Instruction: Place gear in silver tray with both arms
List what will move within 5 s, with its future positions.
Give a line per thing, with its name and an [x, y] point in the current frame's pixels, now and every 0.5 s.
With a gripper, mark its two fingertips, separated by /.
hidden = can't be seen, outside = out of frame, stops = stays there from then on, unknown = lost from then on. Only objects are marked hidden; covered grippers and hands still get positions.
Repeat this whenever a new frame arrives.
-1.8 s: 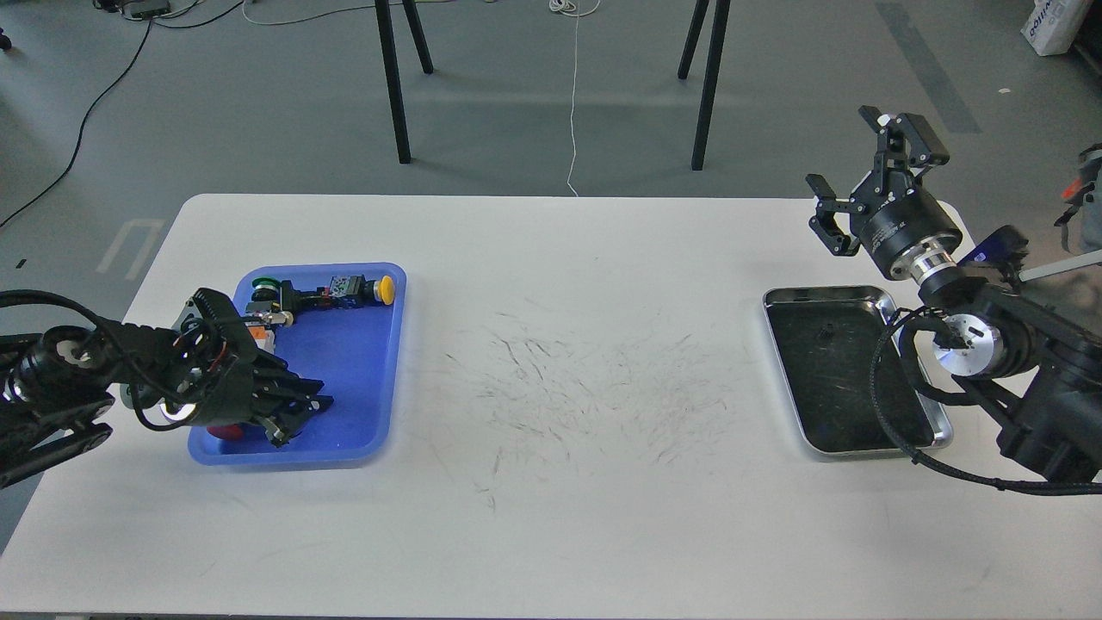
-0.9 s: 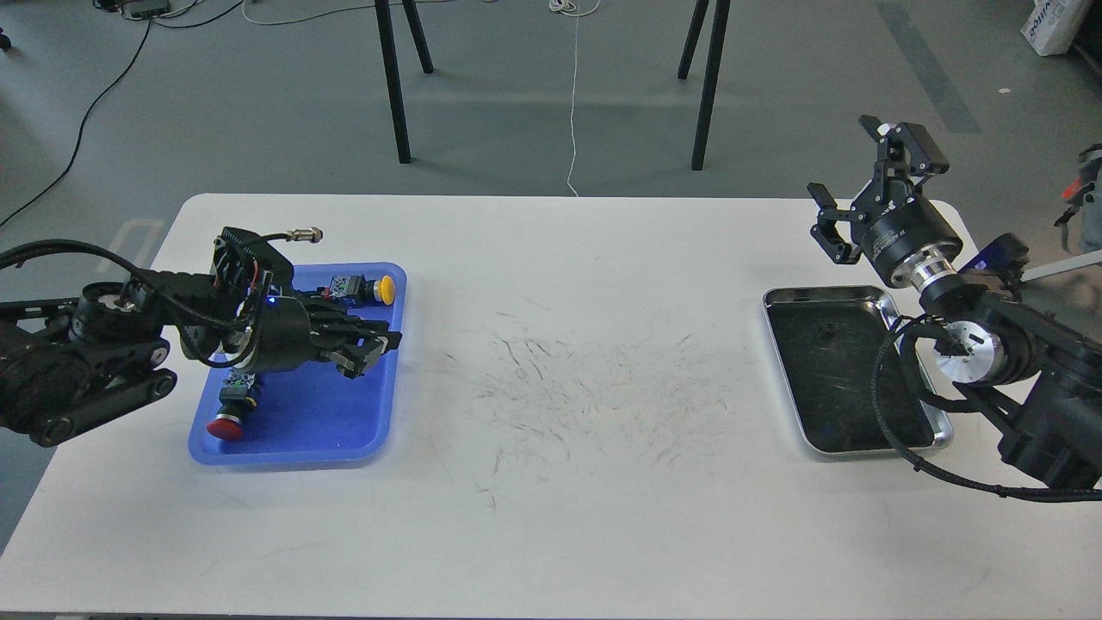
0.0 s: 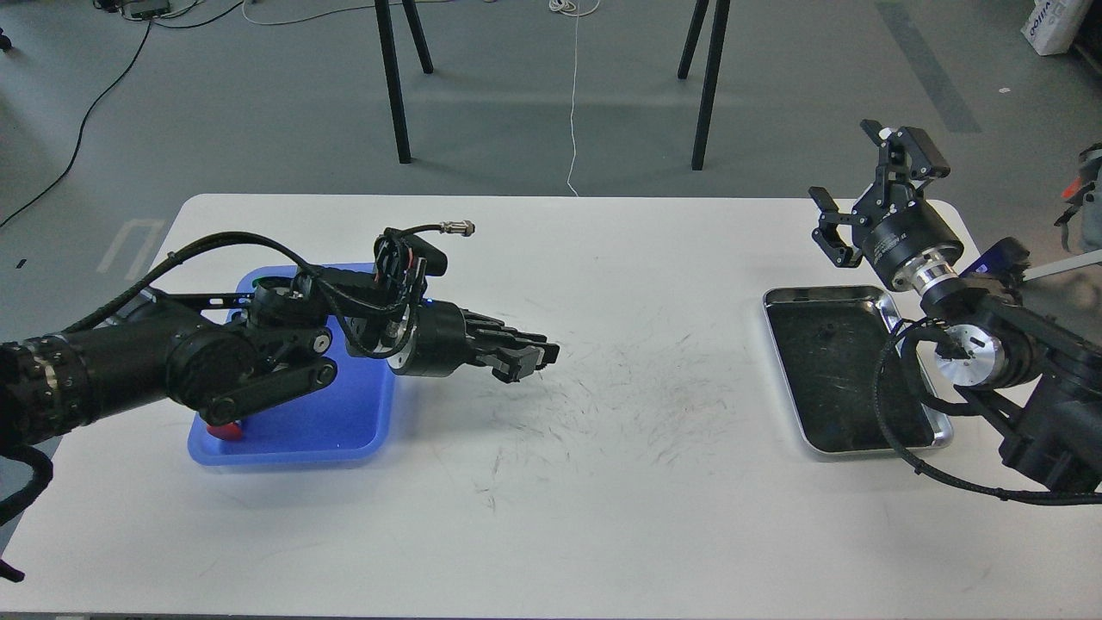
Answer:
small black gear: [548, 355] [605, 352] [642, 343] [610, 321] [605, 338] [595, 365] [604, 375] [613, 386] stops
robot's left gripper: [555, 353]/[545, 345] [617, 350]/[605, 341] [649, 341]/[636, 333] [615, 318]/[602, 311] [606, 343]/[593, 334] [600, 365]/[587, 357] [612, 374]/[599, 366] [623, 385]/[609, 375] [653, 339]/[620, 323] [660, 173]/[609, 189] [605, 32]/[575, 86]
robot's right gripper: [863, 125]/[814, 186] [864, 124]/[815, 185] [868, 123]/[819, 184] [866, 122]/[817, 183] [862, 126]/[814, 187] [858, 126]/[811, 187] [858, 127]/[811, 188] [863, 129]/[816, 189] [861, 134]/[815, 194] [819, 163]/[790, 224] [725, 216]/[736, 262]

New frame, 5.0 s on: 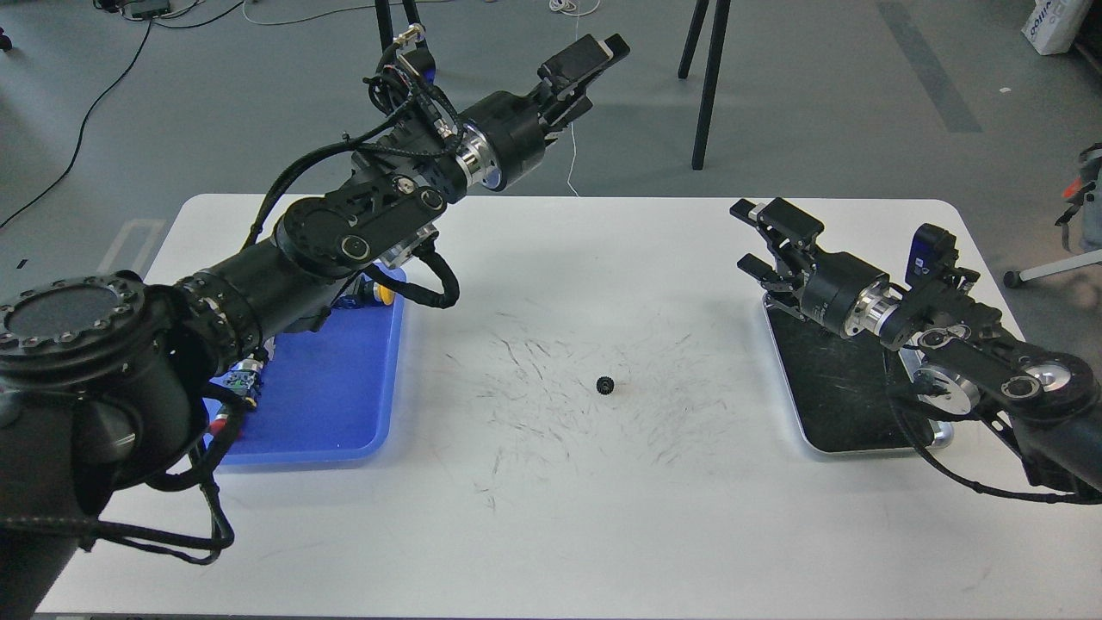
robot's left gripper: [603, 30]/[574, 85] [528, 45]/[521, 109] [489, 76]/[484, 137] [488, 95]/[483, 155] [500, 112]/[494, 170] [503, 115]/[496, 173] [514, 120]/[506, 177] [515, 120]/[506, 176] [513, 130]/[504, 186] stops
robot's right gripper: [724, 216]/[735, 262] [678, 219]/[692, 262] [661, 280]/[686, 311] [662, 329]/[698, 331] [657, 375]/[695, 345] [662, 405]/[691, 352] [633, 403]/[645, 335] [614, 408]/[626, 341] [620, 404]/[634, 339] [609, 398]/[620, 349] [601, 402]/[610, 364]

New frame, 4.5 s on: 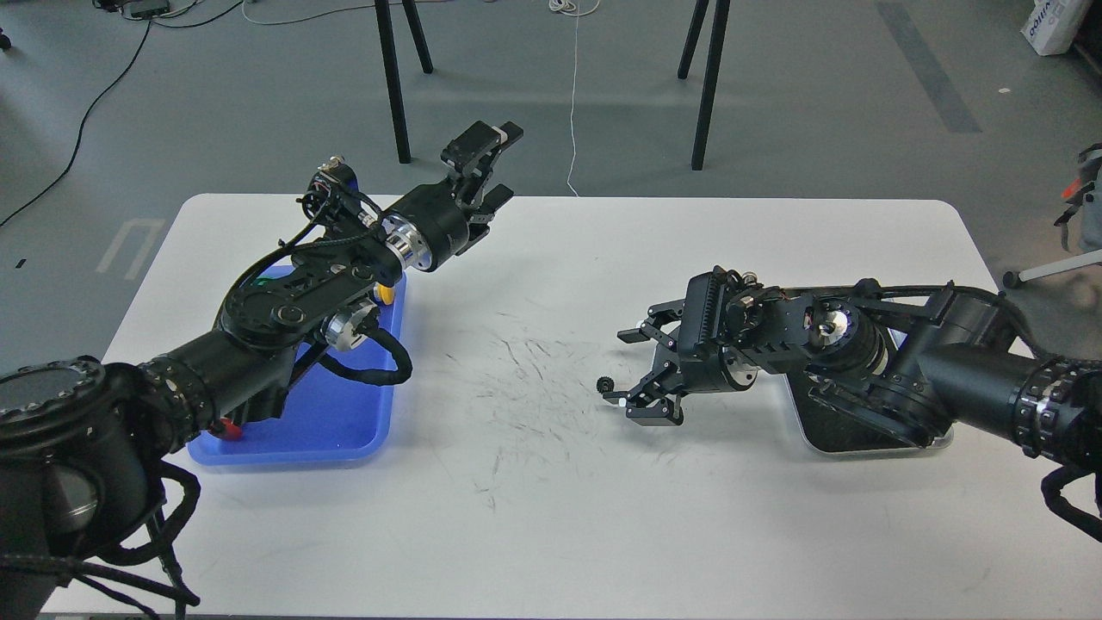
small black gear: [604, 386] [604, 386] [604, 386] [604, 386] [613, 379] [638, 318] [727, 275] [807, 284] [838, 314] [846, 344] [854, 374]
robot's right gripper: [610, 396]/[620, 351] [599, 403]/[607, 365] [598, 401]/[605, 371] [604, 400]/[608, 383] [610, 385]/[611, 382] [639, 323]/[640, 321] [724, 280]/[725, 278] [802, 286]/[803, 285] [847, 335]/[849, 333] [853, 386]/[864, 363] [846, 389]/[880, 335]

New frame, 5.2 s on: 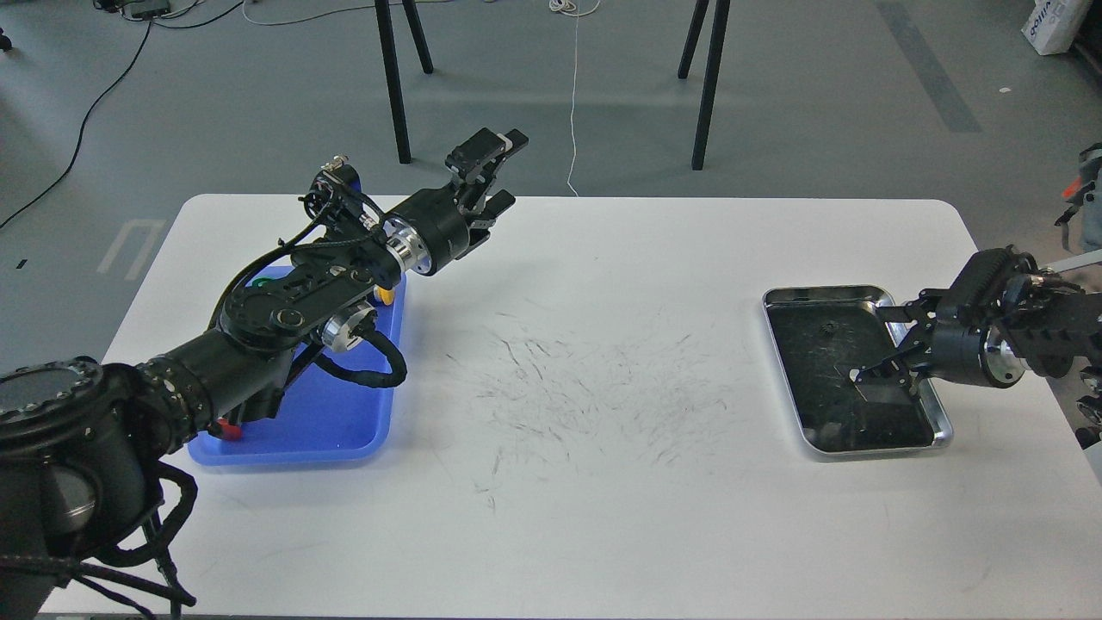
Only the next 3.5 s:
robot's left gripper: [517, 138]/[506, 192] [509, 141]/[498, 195] [498, 157]/[489, 211] [474, 161]/[473, 217] [446, 151]/[455, 210] [395, 141]/[420, 201] [372, 141]/[404, 200] [372, 154]/[404, 212]
robot's right gripper: [834, 360]/[874, 312] [811, 251]/[860, 249] [834, 174]/[849, 222] [816, 130]/[790, 192] [850, 103]/[796, 161] [868, 99]/[805, 154] [867, 122]/[806, 175] [862, 122]/[801, 175]

